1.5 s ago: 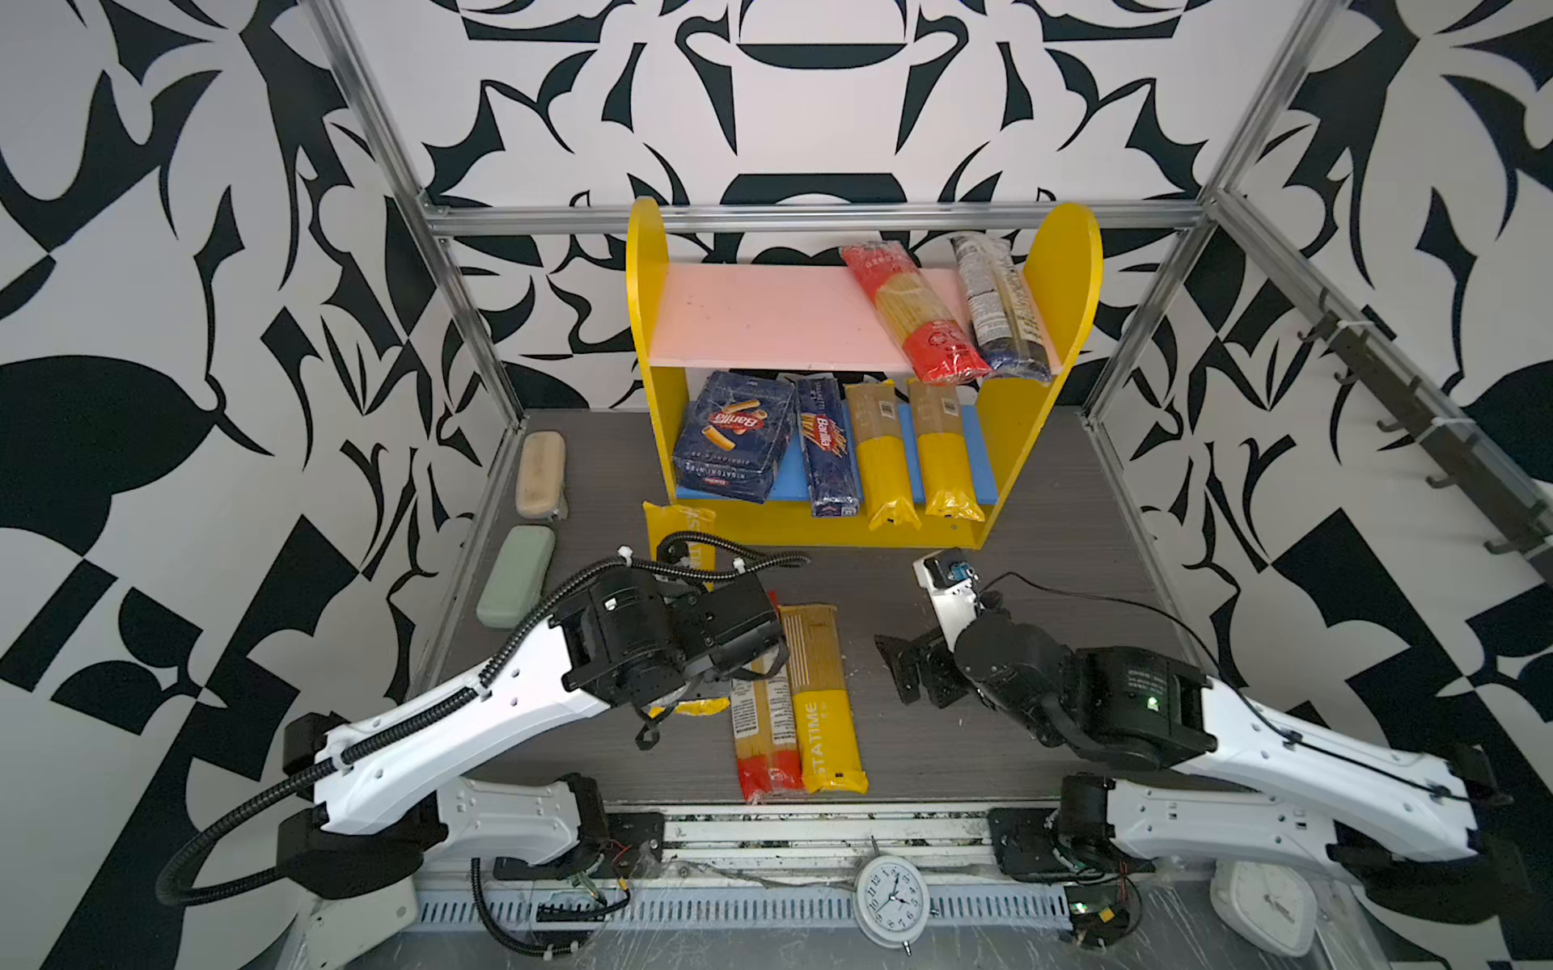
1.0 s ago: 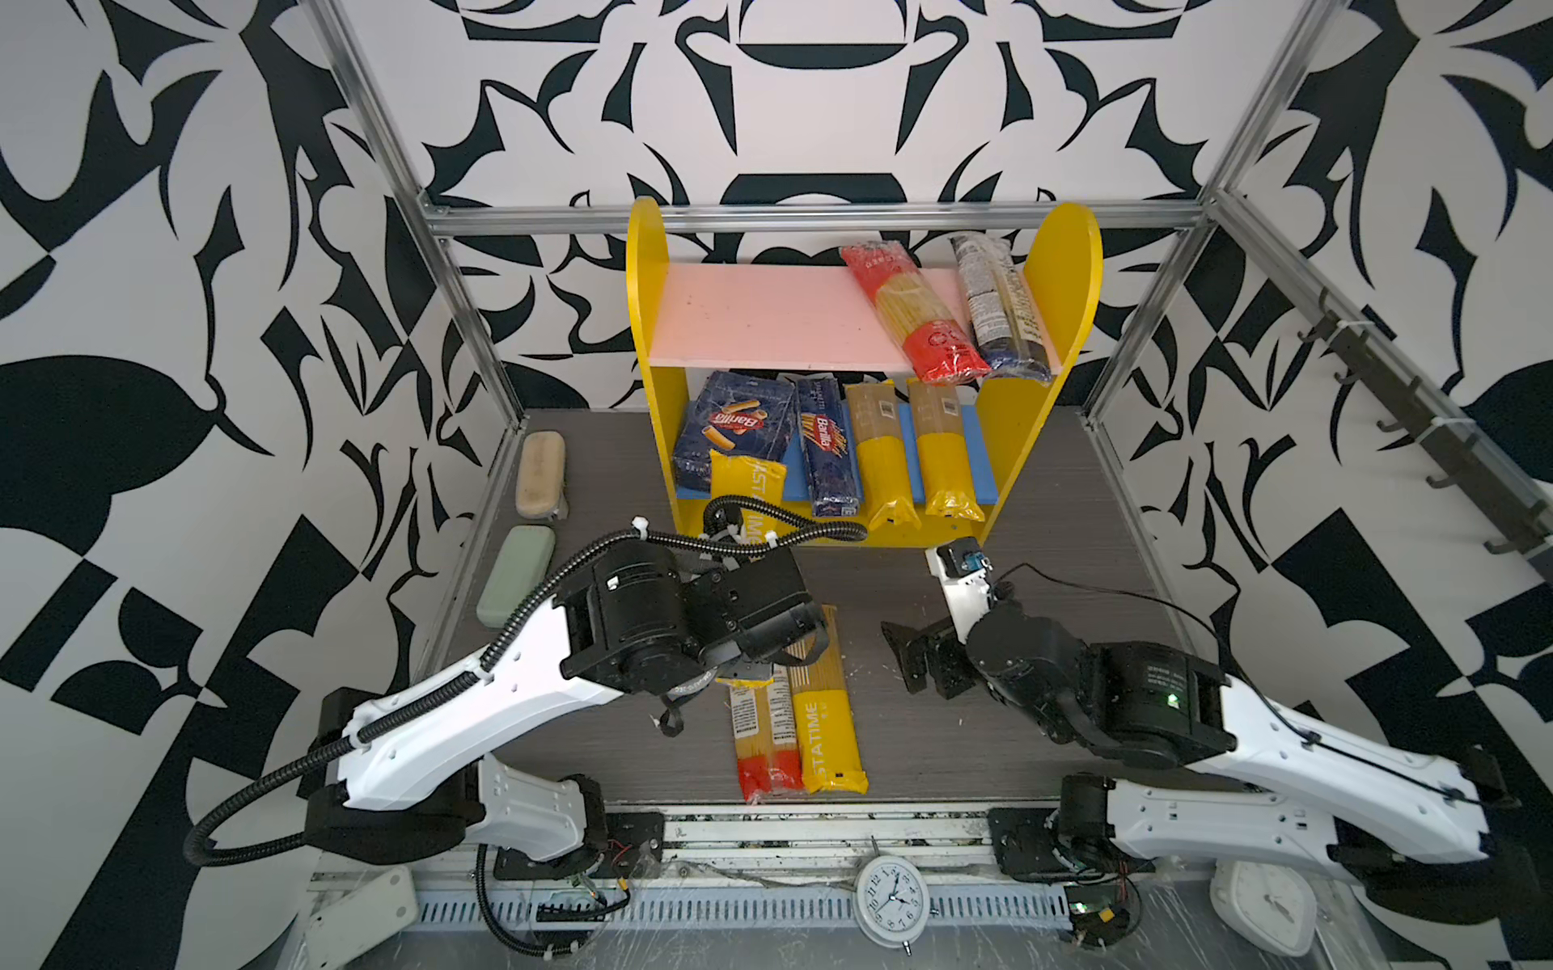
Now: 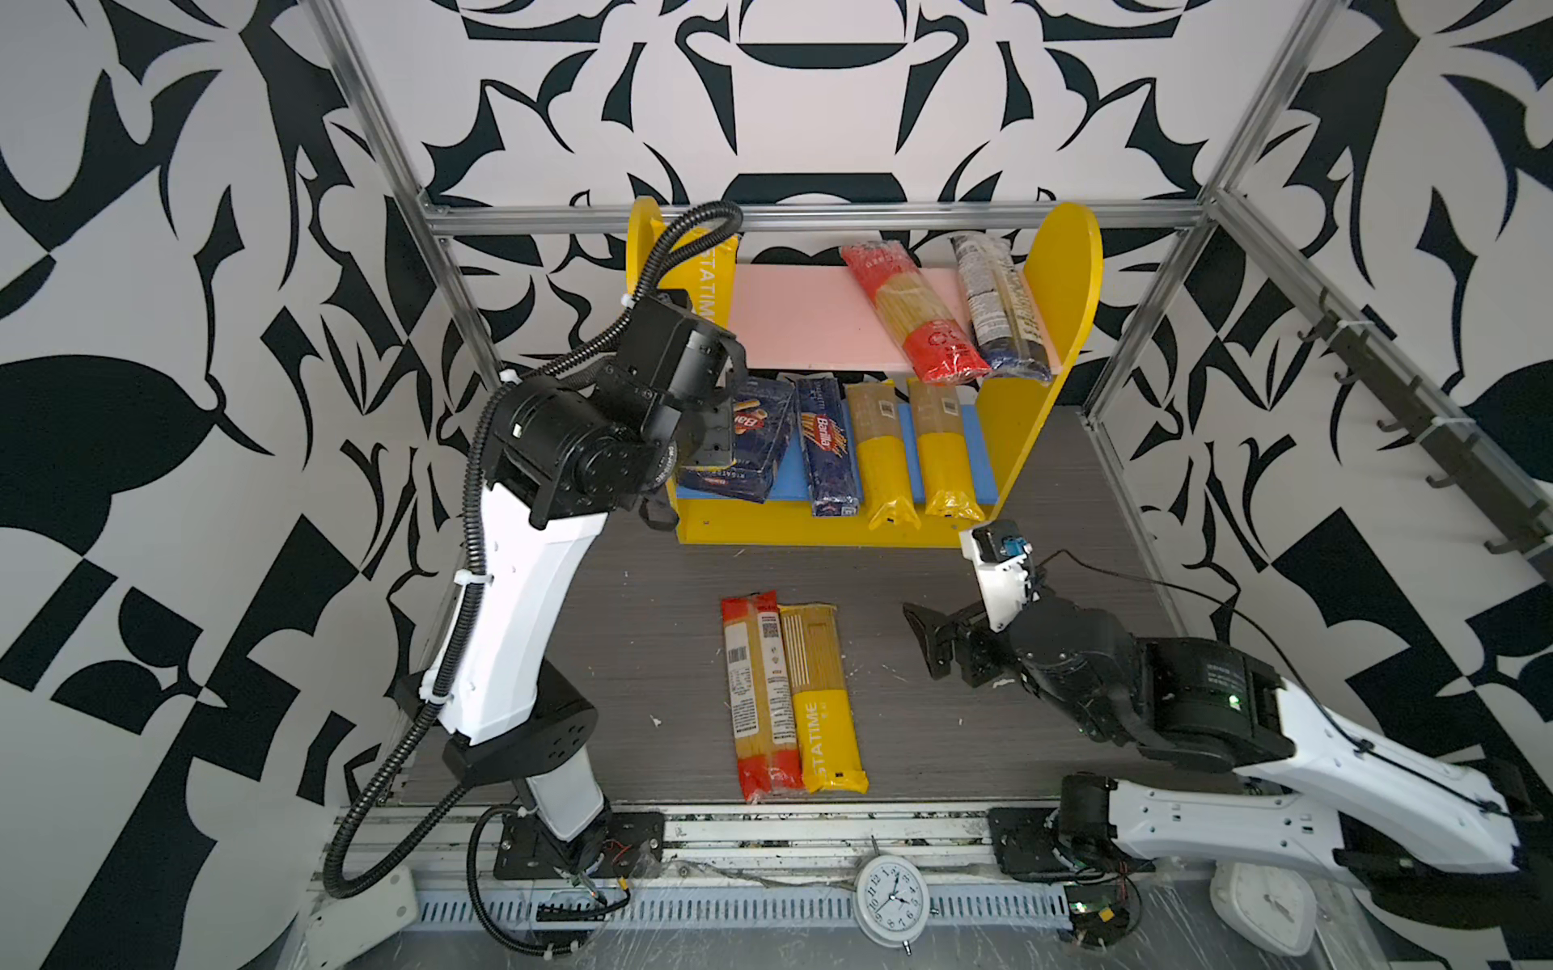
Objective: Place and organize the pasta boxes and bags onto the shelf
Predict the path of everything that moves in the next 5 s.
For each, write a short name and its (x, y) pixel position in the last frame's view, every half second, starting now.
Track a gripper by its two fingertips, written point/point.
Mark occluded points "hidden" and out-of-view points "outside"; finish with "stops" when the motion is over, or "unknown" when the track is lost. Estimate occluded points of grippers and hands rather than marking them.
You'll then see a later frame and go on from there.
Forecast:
yellow spaghetti bag with yellow ends: (694, 335) (706, 298) (717, 262) (726, 241) (726, 270) (726, 298) stops
robot's left gripper: (679, 412)/(718, 413) (738, 350)/(773, 361) (691, 304)/(726, 311) (695, 303)/(735, 310) (677, 271)/(744, 278) (675, 335)/(741, 337) (673, 489)/(734, 486) (686, 607)/(743, 602) (696, 678)/(766, 681) (694, 713)/(764, 714) (711, 725)/(782, 728)
robot's right gripper: (904, 607)/(976, 573) (897, 584)/(974, 551) (915, 548)/(994, 528) (912, 543)/(988, 524) (913, 536)/(991, 518) (918, 543)/(994, 526) (936, 593)/(1008, 579) (919, 655)/(986, 639) (864, 694)/(929, 667) (869, 687)/(935, 663) (900, 679)/(969, 662)

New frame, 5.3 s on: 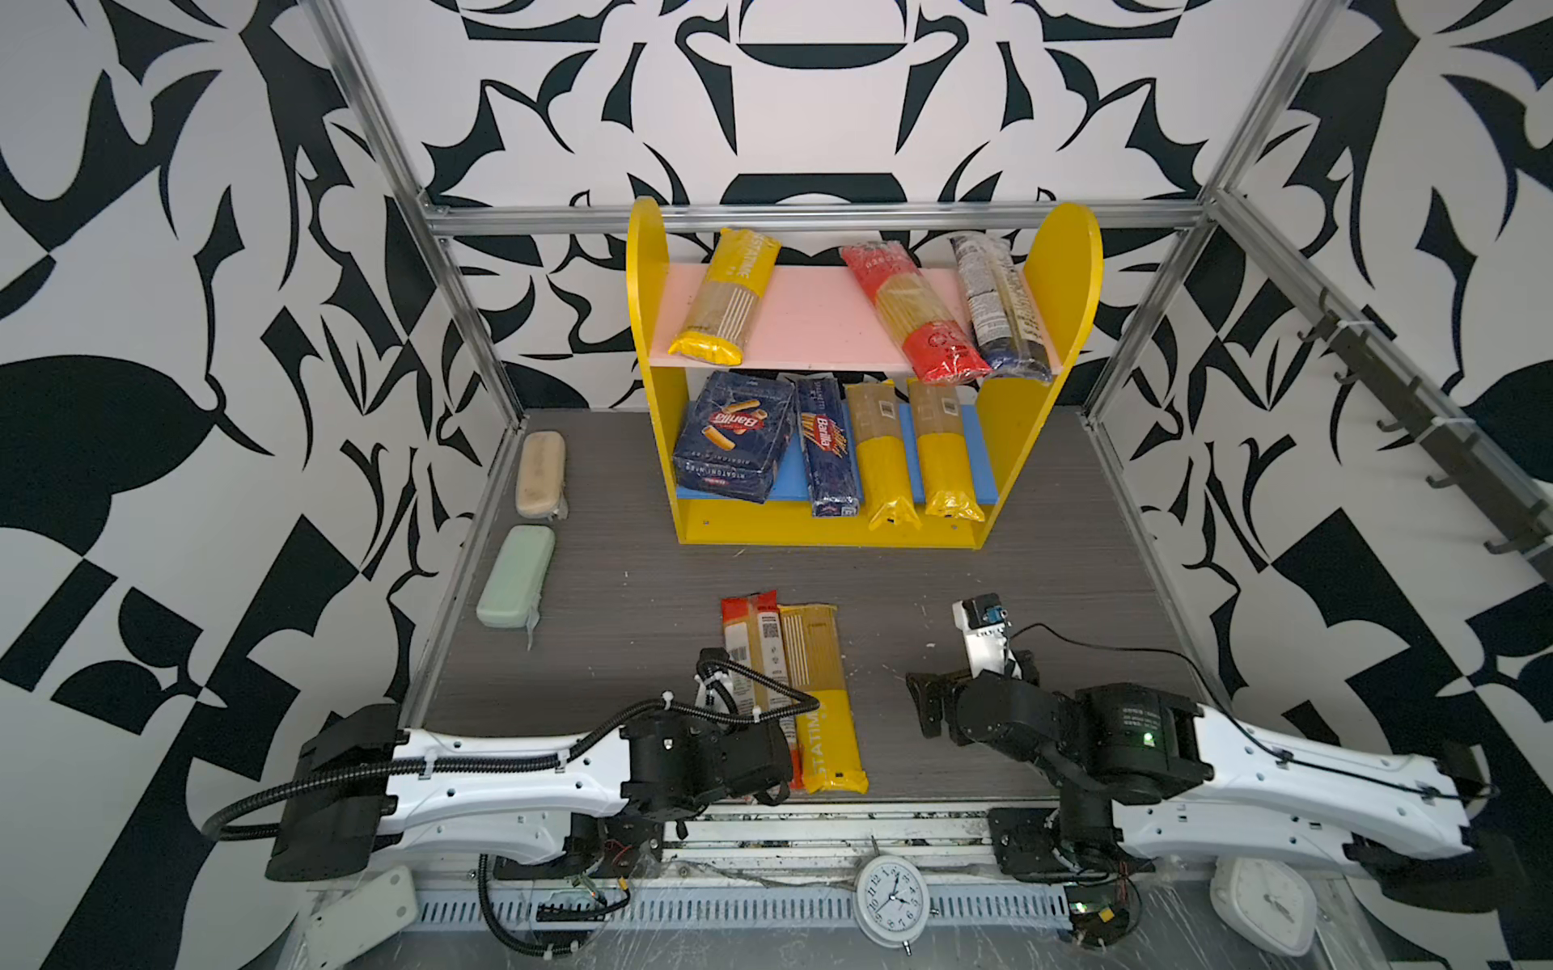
red spaghetti bag with white label: (762, 696) (762, 696) (762, 696) (761, 695) (753, 685) (745, 669) stops
robot's left gripper: (705, 730)/(774, 729) (707, 724)/(773, 719) (721, 731)/(787, 727) (732, 721)/(792, 717) (730, 702)/(765, 697) (696, 681)/(757, 673) (698, 711)/(763, 701) (710, 719)/(775, 709) (717, 711)/(781, 705) (724, 710)/(765, 709) (739, 709)/(753, 708)
robot's right gripper: (908, 679)/(977, 661) (909, 676)/(979, 658) (915, 669)/(986, 653) (922, 664)/(993, 649) (930, 654)/(1001, 643) (924, 650)/(994, 640) (922, 654)/(991, 642) (936, 656)/(1005, 647) stops

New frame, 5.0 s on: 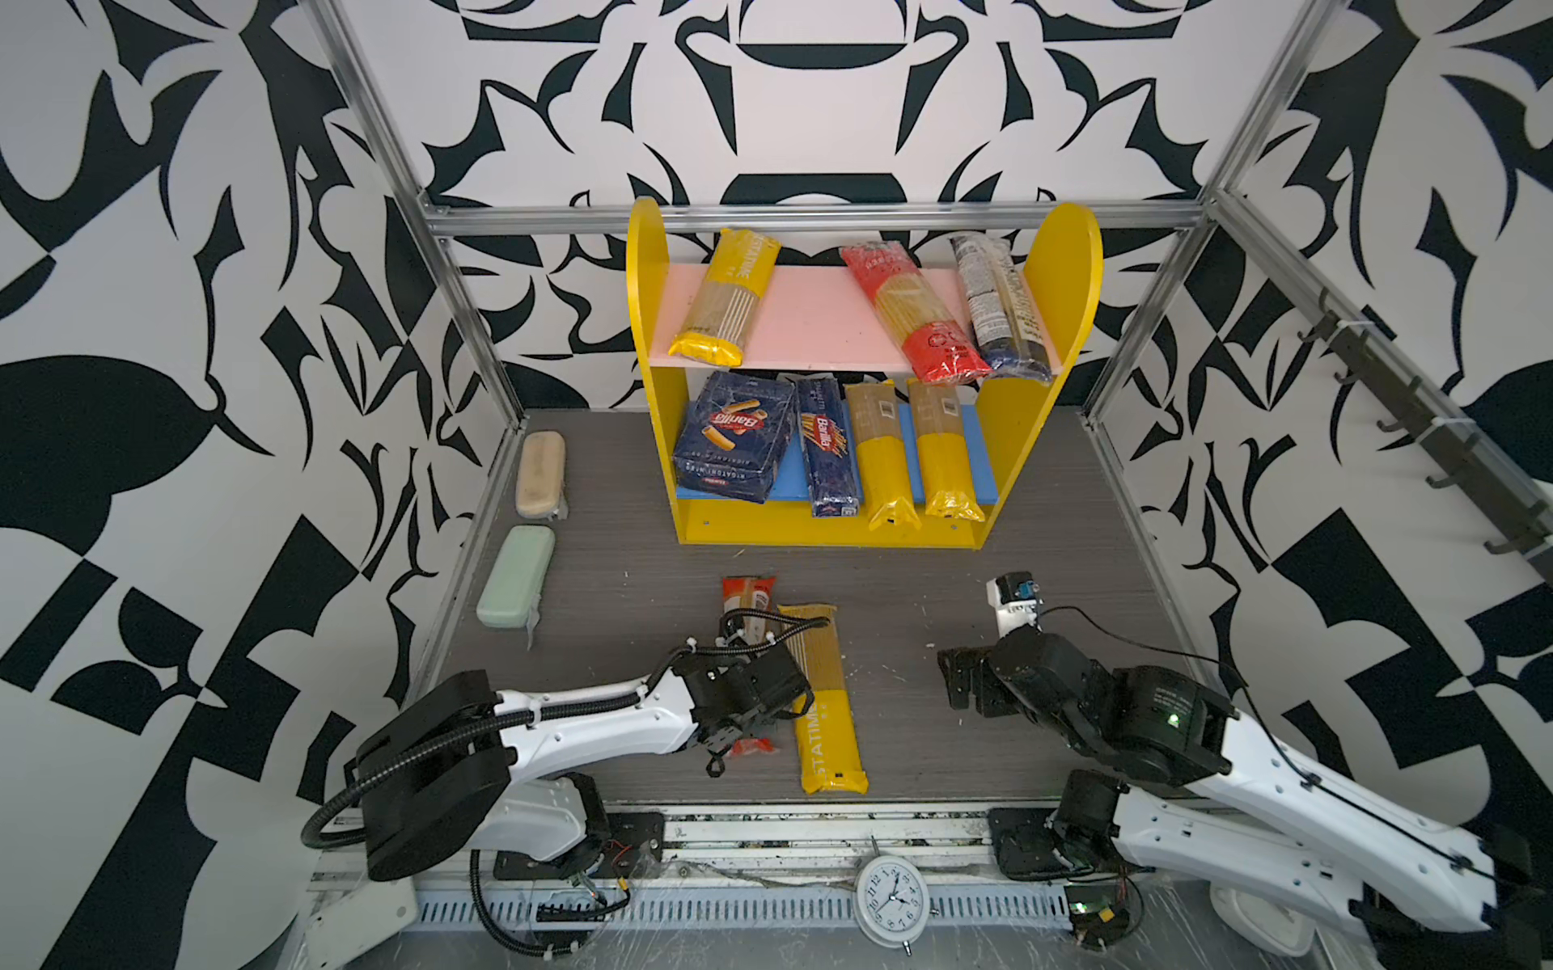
red spaghetti bag with white label: (750, 664) (721, 660) (723, 601) (740, 550) (770, 473) (778, 386) (791, 283) (780, 228) (787, 261) (791, 315) (791, 315)
robot's left gripper: (739, 709)/(753, 708) (703, 702)/(719, 702) (693, 646)/(711, 648) (711, 592)/(729, 596) (744, 527)/(763, 532) (729, 438)/(748, 442) (772, 350)/(790, 355) (747, 299)/(765, 301) (748, 284)/(802, 288) (740, 272)/(808, 273) (706, 338)/(775, 337)
robot's right gripper: (939, 658)/(1008, 649) (930, 649)/(1000, 639) (929, 641)/(999, 631) (935, 633)/(1005, 622) (941, 628)/(1011, 615) (949, 615)/(1020, 602) (950, 601)/(1024, 588) (962, 582)/(1039, 573) (972, 582)/(1052, 574) (983, 584)/(1063, 577) (951, 522)/(1037, 504)

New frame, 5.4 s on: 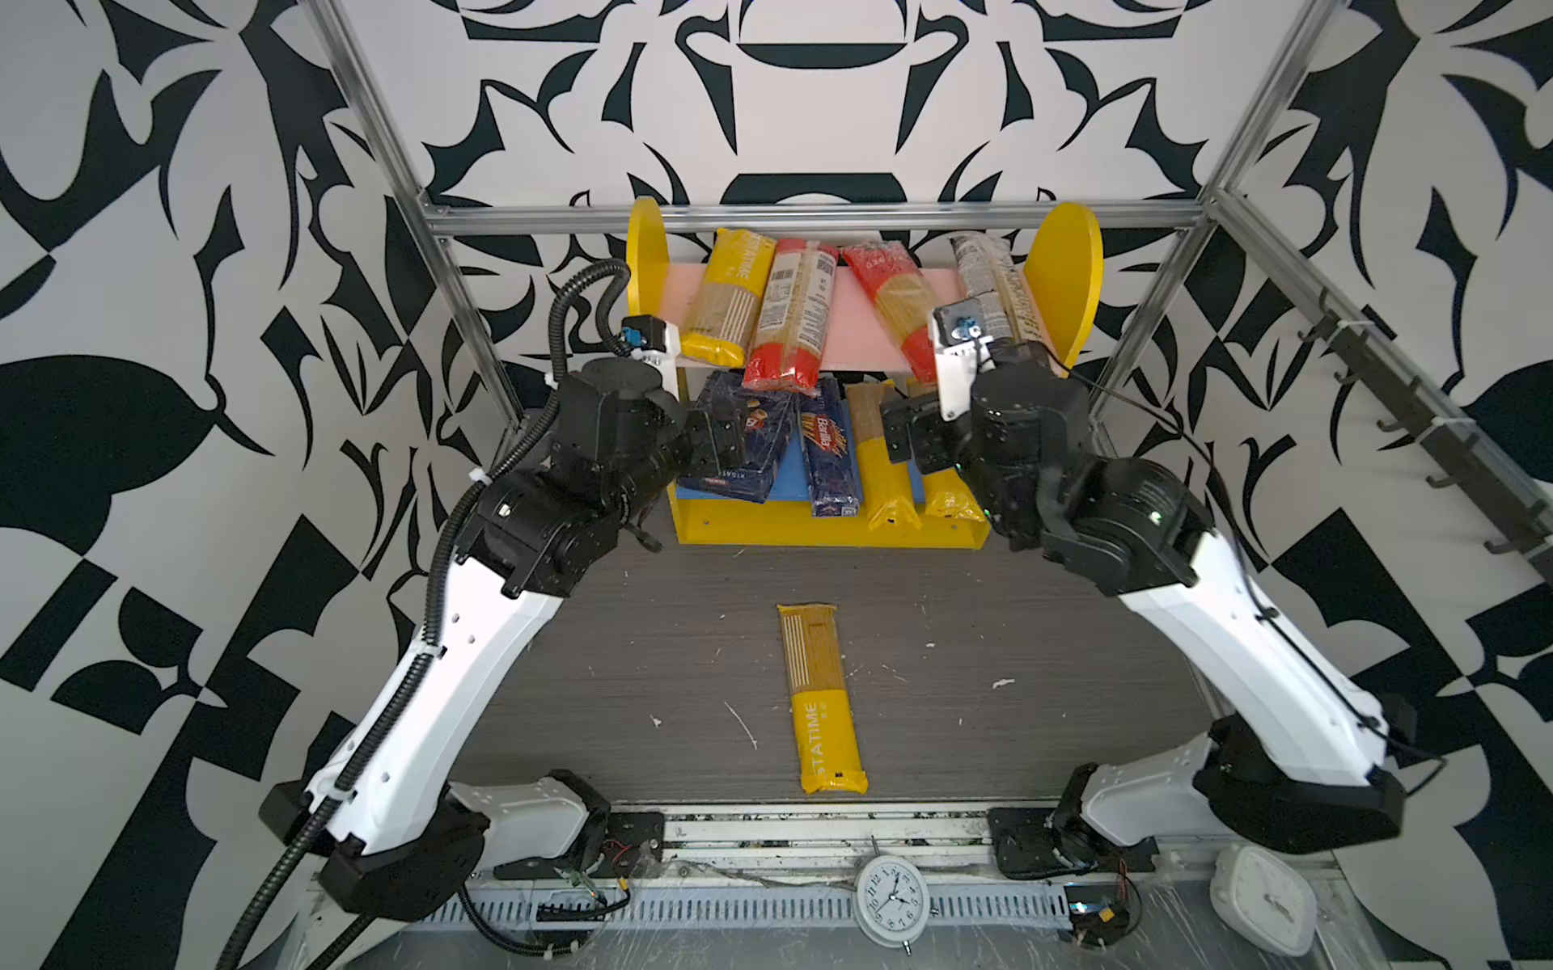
robot's left gripper: (678, 408)/(745, 406) (654, 428)/(721, 425) (652, 429)/(720, 426) (647, 428)/(719, 425) (648, 428)/(720, 426) (638, 431)/(716, 427) (582, 501)/(664, 494) (607, 595)/(680, 583) (628, 634)/(697, 622) (650, 640)/(715, 626) (651, 641)/(714, 626)
robot's right gripper: (888, 390)/(980, 362) (892, 314)/(974, 287) (877, 318)/(953, 292) (888, 313)/(961, 290) (908, 306)/(985, 283) (921, 289)/(1010, 264) (899, 477)/(985, 438) (863, 660)/(932, 625) (817, 731)/(881, 701) (793, 755)/(857, 727) (791, 759)/(854, 735)

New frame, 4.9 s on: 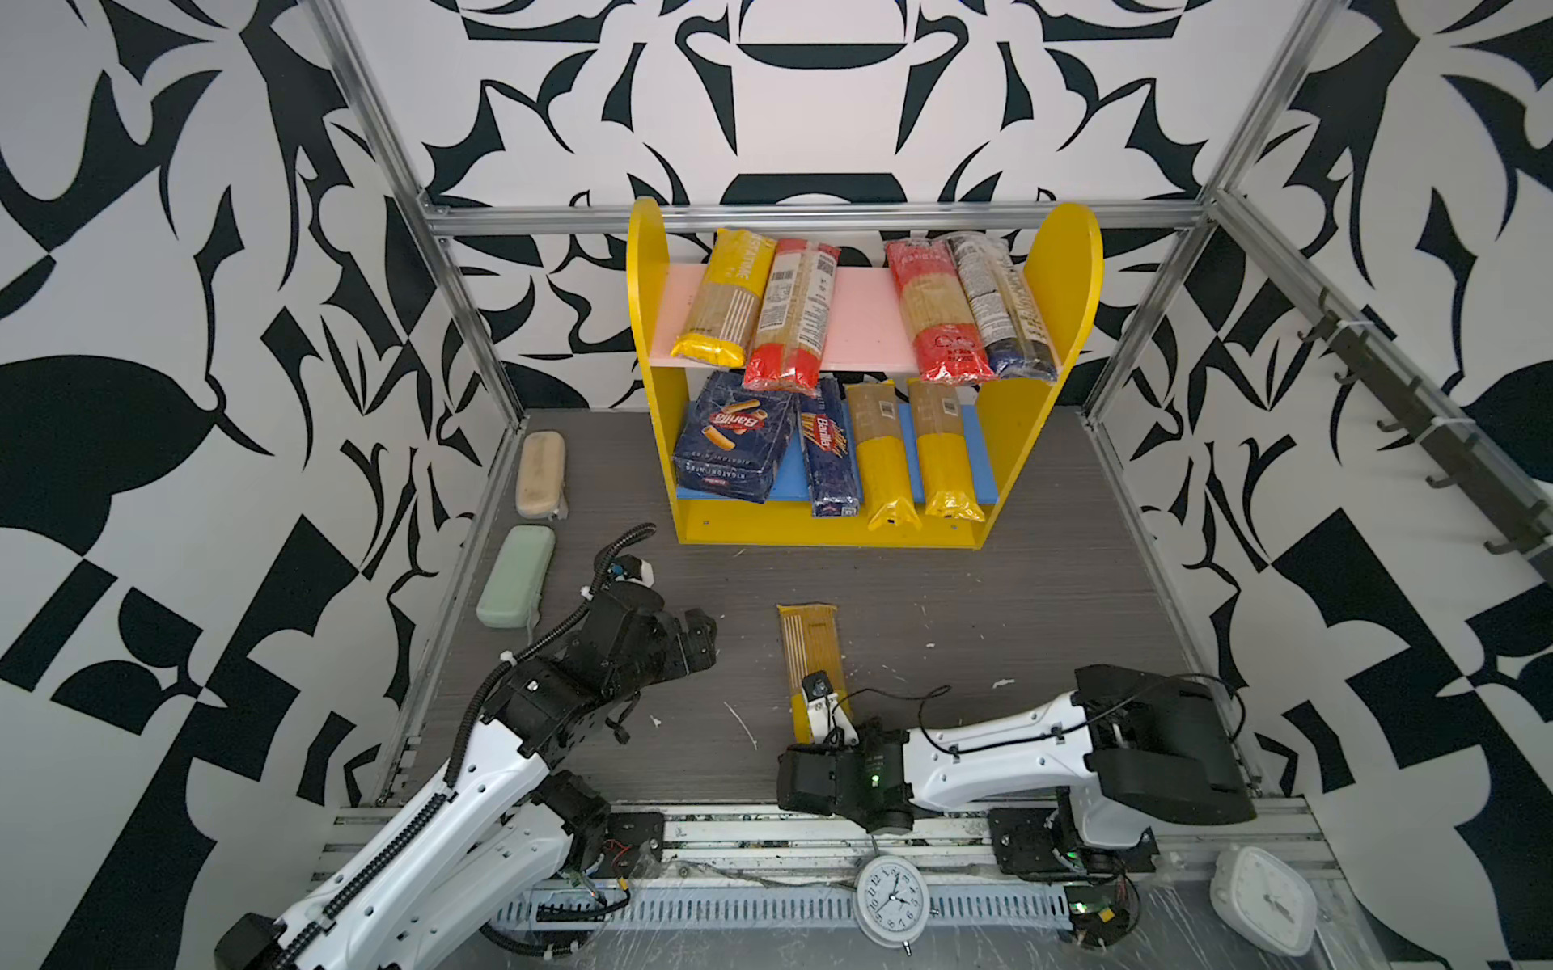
yellow spaghetti bag with clear half: (823, 698) (823, 698) (822, 691) (829, 682) (836, 674) (866, 664) (901, 627) (911, 565) (881, 450) (842, 289) (857, 235)
robot's left gripper: (651, 640)/(715, 626) (646, 643)/(709, 627) (639, 644)/(703, 628) (633, 641)/(698, 625) (626, 625)/(693, 607) (620, 596)/(691, 581) (615, 564)/(689, 548) (622, 546)/(697, 531) stops
robot's right gripper: (792, 760)/(855, 734) (796, 751)/(849, 734) (809, 740)/(838, 733) (821, 735)/(850, 727) (840, 724)/(868, 715) (872, 715)/(899, 706) (926, 687)/(952, 674) (931, 640)/(958, 621) (914, 536)/(948, 513) (856, 397)/(900, 375) (854, 312)/(894, 300)

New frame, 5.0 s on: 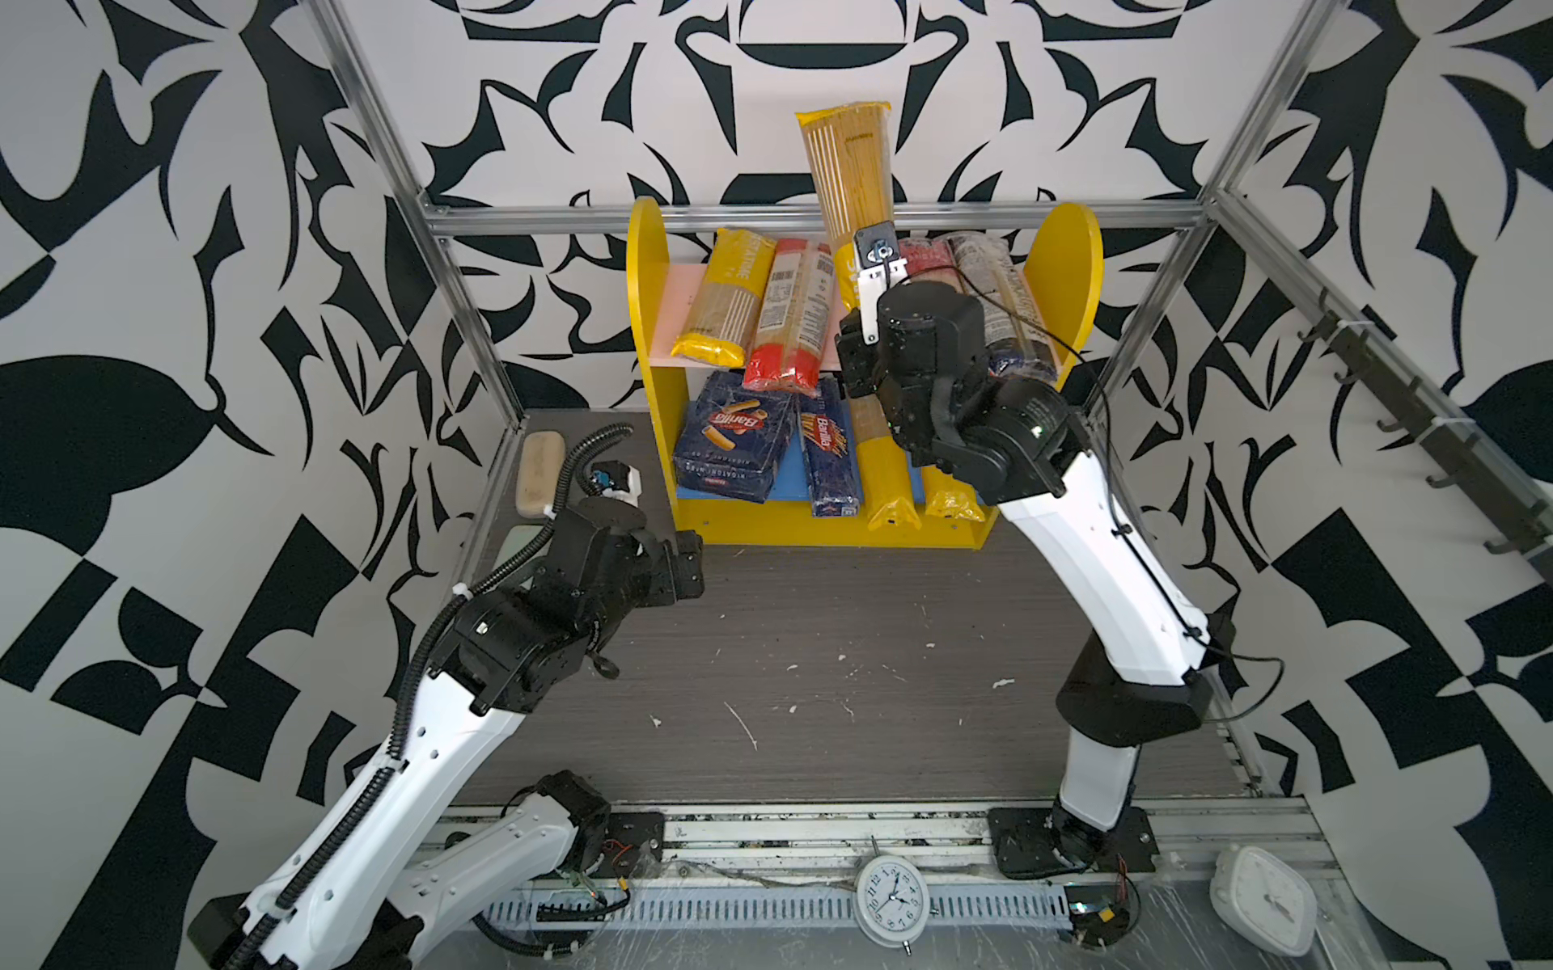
yellow spaghetti bag with clear half: (859, 233) (883, 218) (877, 235) (878, 240) (876, 242) (864, 279) (864, 293) stops
robot's left gripper: (625, 546)/(700, 542) (619, 546)/(696, 543) (617, 544)/(694, 543) (604, 548)/(683, 547) (603, 550)/(682, 549) (600, 553)/(679, 551) (593, 559)/(672, 557) (577, 566)/(657, 561) (598, 567)/(674, 562) (594, 570)/(665, 556) (568, 577)/(630, 552)
robot's right gripper: (853, 311)/(893, 299) (864, 282)/(902, 278) (853, 299)/(887, 298) (854, 299)/(888, 301) (851, 303)/(885, 305) (838, 293)/(890, 298) (860, 262)/(920, 268) (876, 436)/(960, 415) (947, 552)/(1026, 534) (993, 600)/(1071, 596) (992, 593)/(1065, 600)

